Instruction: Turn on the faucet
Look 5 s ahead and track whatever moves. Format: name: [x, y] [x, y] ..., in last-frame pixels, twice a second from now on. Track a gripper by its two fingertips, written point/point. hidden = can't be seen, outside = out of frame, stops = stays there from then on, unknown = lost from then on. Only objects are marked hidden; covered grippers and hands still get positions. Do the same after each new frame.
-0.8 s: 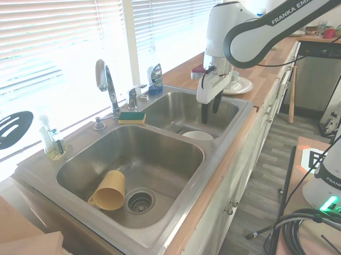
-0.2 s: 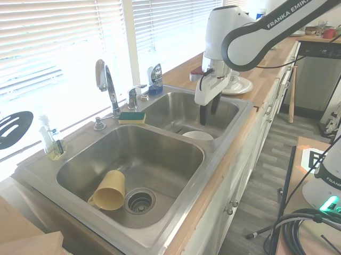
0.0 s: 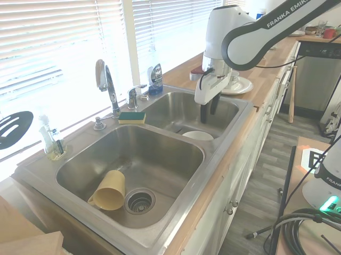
gripper: [214, 114]/[205, 123] [212, 116]/[207, 121] [206, 115]/[205, 117] [179, 109]/[179, 109] [157, 100]/[157, 100] [145, 99]/[145, 99] [138, 92]/[138, 92] [130, 83]/[130, 83] [133, 85]/[133, 85] [148, 97]/[148, 97] [175, 93]/[175, 93]

